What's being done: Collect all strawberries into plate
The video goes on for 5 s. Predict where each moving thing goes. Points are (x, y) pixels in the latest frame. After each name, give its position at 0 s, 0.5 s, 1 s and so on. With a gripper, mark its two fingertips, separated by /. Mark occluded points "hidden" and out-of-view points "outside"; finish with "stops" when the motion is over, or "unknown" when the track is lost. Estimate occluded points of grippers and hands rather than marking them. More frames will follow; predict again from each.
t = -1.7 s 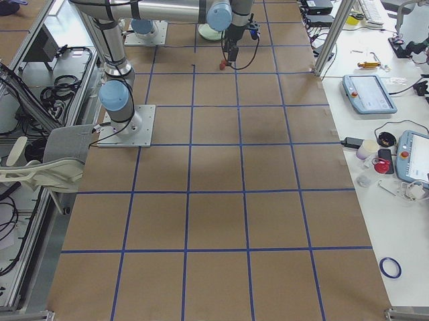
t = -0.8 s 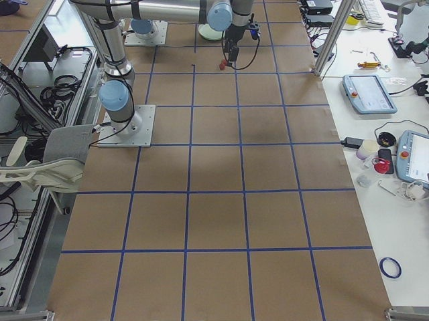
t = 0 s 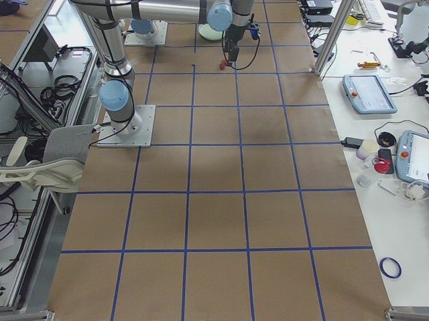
robot's left gripper: (224, 17)/(220, 24) (228, 16)/(223, 22) (232, 12)/(230, 20) (234, 17)/(234, 26) (232, 29)/(233, 37) (230, 39)/(230, 47) (229, 49)/(229, 56) (226, 54)/(226, 60) stops

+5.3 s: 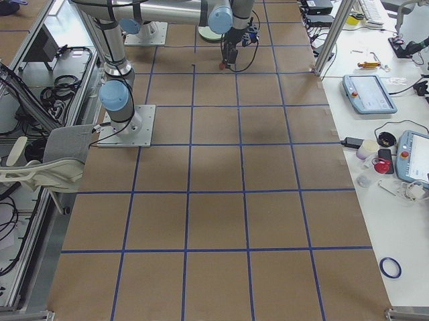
robot's left gripper: (225, 56)/(224, 62) (225, 56)/(224, 61) (224, 57)/(223, 62) (224, 57)/(224, 60) (226, 44)/(225, 47) (221, 21)/(220, 24) (218, 18)/(216, 21) (223, 16)/(219, 23) (226, 30)/(224, 38) (225, 44)/(224, 51) (224, 53)/(223, 60)

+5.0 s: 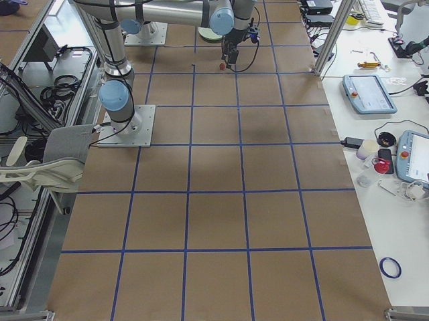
red strawberry: (222, 67) (222, 67) (222, 67) (222, 67) hidden hidden hidden hidden hidden hidden (221, 34)
robot's left gripper: (224, 53)/(223, 60) (223, 59)/(223, 65) (222, 61)/(222, 67) (221, 63)/(221, 67) (222, 63)/(222, 66) (227, 54)/(226, 57) (227, 34)/(226, 37) (222, 26)/(220, 28) (217, 27)/(215, 30) (224, 17)/(220, 25) outside/(222, 6)

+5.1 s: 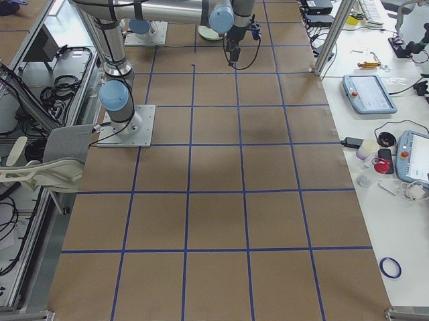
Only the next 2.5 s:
robot's right gripper: (227, 52)/(230, 66) (233, 41)/(236, 55) (232, 37)/(235, 50) (231, 40)/(234, 53) stops

